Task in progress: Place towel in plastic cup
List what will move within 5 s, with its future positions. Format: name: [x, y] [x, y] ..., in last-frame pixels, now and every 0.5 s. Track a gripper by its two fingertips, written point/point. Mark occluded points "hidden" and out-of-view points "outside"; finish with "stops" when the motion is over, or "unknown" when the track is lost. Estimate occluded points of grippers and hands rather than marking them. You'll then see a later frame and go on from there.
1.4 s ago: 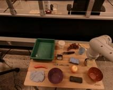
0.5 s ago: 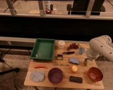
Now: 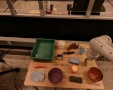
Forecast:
robot's right gripper: [88, 66]/[84, 53] [88, 66]/[84, 53] [88, 66]/[84, 53] [88, 66]/[84, 53] [85, 68]/[81, 55] [82, 70]/[76, 57] [79, 73]/[72, 59] [73, 75]/[65, 62] [68, 78]/[60, 65] [62, 81]/[55, 68] [59, 83]/[51, 70]

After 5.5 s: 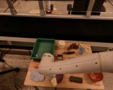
light blue towel: [37, 76] [37, 76] [37, 76] [37, 76] [37, 76] [37, 76] [37, 76] [37, 76] [36, 77] [35, 77] [35, 74]
robot's right gripper: [54, 84]/[47, 71] [52, 86]/[44, 73] [49, 84]/[41, 72] [45, 84]/[37, 72] [41, 84]/[33, 73] [41, 84]/[33, 73] [42, 83]/[34, 73] [40, 82]/[35, 75] [39, 82]/[35, 76] [38, 79]/[37, 78] [36, 75]/[35, 74]

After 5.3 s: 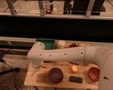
light blue towel: [36, 70] [41, 67] [47, 64] [53, 61] [58, 57] [64, 54] [70, 51] [72, 51] [74, 50] [75, 51] [77, 50]
robot's right gripper: [36, 71]/[35, 70] [43, 65]/[42, 63] [53, 59]/[52, 57] [58, 52]/[58, 51] [65, 51]/[65, 50] [67, 50]/[67, 49] [69, 49]/[69, 48] [72, 49]/[72, 48] [75, 51]/[75, 46] [77, 51]/[77, 46] [77, 48]/[77, 47]

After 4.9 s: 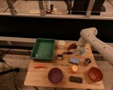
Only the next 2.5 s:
light blue towel: [77, 50] [77, 48] [78, 47] [79, 46] [80, 46] [81, 47]
robot's right gripper: [77, 48]/[77, 48] [77, 46]/[77, 45] [78, 45]/[78, 44] [79, 44]/[79, 43] [81, 44]/[81, 43] [82, 45]/[82, 44]

